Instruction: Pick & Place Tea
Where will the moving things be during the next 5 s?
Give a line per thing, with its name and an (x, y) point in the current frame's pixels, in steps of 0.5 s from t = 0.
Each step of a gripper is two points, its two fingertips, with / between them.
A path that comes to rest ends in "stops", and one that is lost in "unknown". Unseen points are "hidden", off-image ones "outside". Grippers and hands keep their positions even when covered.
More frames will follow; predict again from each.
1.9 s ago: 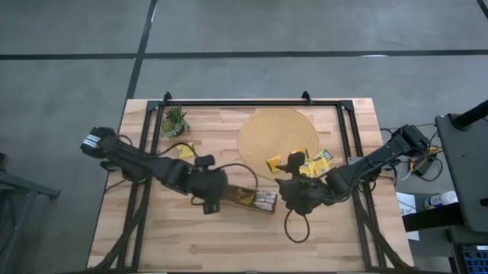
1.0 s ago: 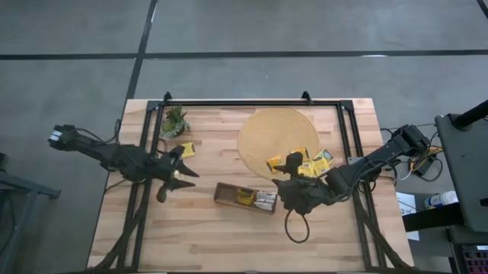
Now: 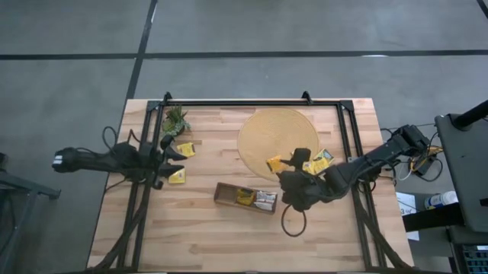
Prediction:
robot's left gripper: (189, 160)/(187, 167) (192, 162)/(190, 170) (196, 166)/(195, 174) stops
robot's right gripper: (276, 172)/(279, 160) (288, 155)/(295, 146) (295, 147)/(303, 139) (297, 146)/(305, 139) (295, 149)/(302, 144) (302, 151)/(310, 147) (302, 153)/(310, 149) (300, 155)/(308, 151) (302, 155)/(309, 151) (306, 153)/(309, 151) (307, 150)/(307, 150)

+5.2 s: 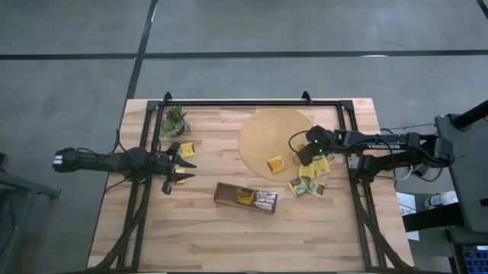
robot's right gripper: (304, 149)/(304, 148) (296, 150)/(296, 150) (294, 155)/(294, 155) (300, 149)/(302, 146) (299, 151)/(305, 145) (305, 154)/(311, 148) (307, 151)/(309, 148) (303, 149)/(303, 149) (303, 148)/(303, 148) (304, 150)/(308, 146) (305, 151)/(310, 147)

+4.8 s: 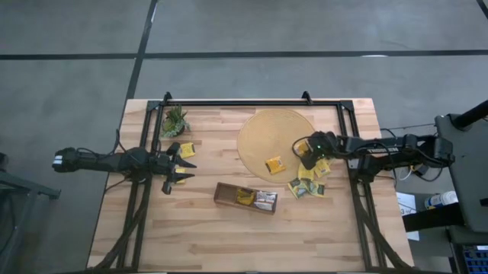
golden yellow tea bag: (303, 149) (301, 149) (298, 149) (294, 153) (291, 161) (287, 186) (281, 206) (268, 234) (267, 241) (264, 237) (261, 231)
robot's right gripper: (305, 152)/(310, 147) (308, 148)/(311, 146) (305, 147)/(305, 147) (297, 148)/(297, 148) (293, 159)/(293, 159) (292, 183)/(292, 183) (288, 201)/(288, 201) (273, 227)/(273, 227) (272, 235)/(273, 235) (269, 230)/(269, 230) (267, 226)/(267, 226)

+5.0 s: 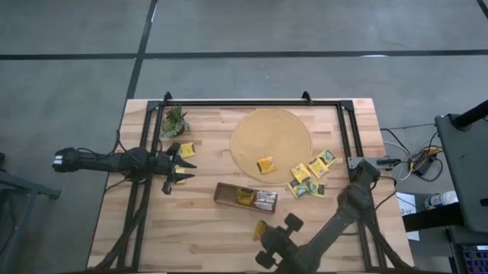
golden yellow tea bag: (261, 231) (250, 219) (245, 206) (244, 196) stops
robot's right gripper: (267, 226)/(267, 226) (258, 216)/(258, 216) (251, 199)/(251, 199) (249, 191)/(249, 191) (254, 188)/(254, 188) (250, 191)/(250, 191) (252, 190)/(252, 190) (252, 189)/(252, 189) (249, 190)/(251, 187) (245, 193)/(249, 187) (238, 201)/(238, 200)

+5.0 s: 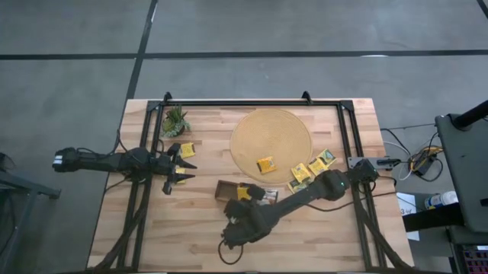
wooden tea box: (246, 196) (246, 196) (246, 195) (243, 201) (243, 201) (243, 201) (243, 201) (242, 203) (240, 205) stops
robot's right gripper: (238, 201)/(238, 200) (241, 204)/(241, 204) (244, 198)/(244, 198) (241, 205)/(241, 205) (236, 195)/(236, 195) (246, 189)/(246, 189) (244, 202)/(244, 202) (244, 204)/(244, 204) (236, 208)/(236, 208) (235, 206)/(235, 206) (226, 203)/(226, 203)

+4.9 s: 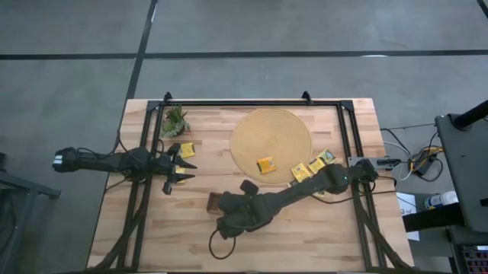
golden yellow tea bag: (266, 165) (266, 165) (266, 165) (266, 165) (266, 165) (266, 165) (266, 165) (266, 165) (265, 166) (262, 169) (258, 173)
robot's right gripper: (228, 202)/(228, 202) (226, 202)/(226, 202) (241, 194)/(241, 194) (249, 181)/(249, 181) (262, 176)/(262, 176) (263, 162)/(263, 162) (270, 149)/(270, 149) (275, 155)/(275, 153) (271, 168)/(270, 158) (267, 166)/(267, 164) (261, 171)/(260, 171)

